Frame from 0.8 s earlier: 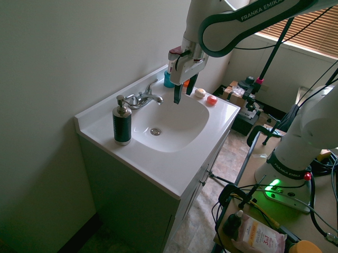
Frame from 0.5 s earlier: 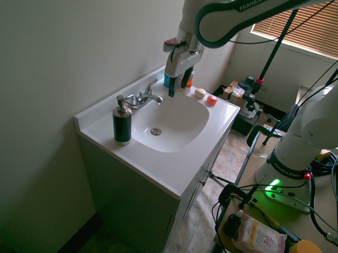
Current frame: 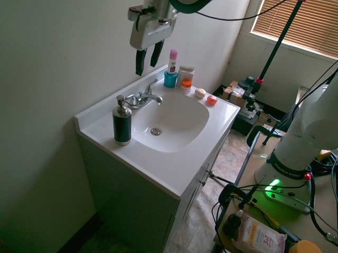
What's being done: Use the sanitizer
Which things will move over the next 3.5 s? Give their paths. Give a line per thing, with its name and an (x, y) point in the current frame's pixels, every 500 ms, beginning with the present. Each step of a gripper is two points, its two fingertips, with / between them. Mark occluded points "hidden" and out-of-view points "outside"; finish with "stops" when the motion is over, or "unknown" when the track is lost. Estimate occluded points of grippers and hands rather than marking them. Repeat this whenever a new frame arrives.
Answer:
robot gripper: (139, 74)/(153, 66) (120, 83)/(131, 75) (117, 89)/(123, 85) (119, 93)/(122, 92) (121, 99)/(124, 98) (121, 100)/(124, 99) (129, 81)/(131, 80) (162, 91)/(167, 89)

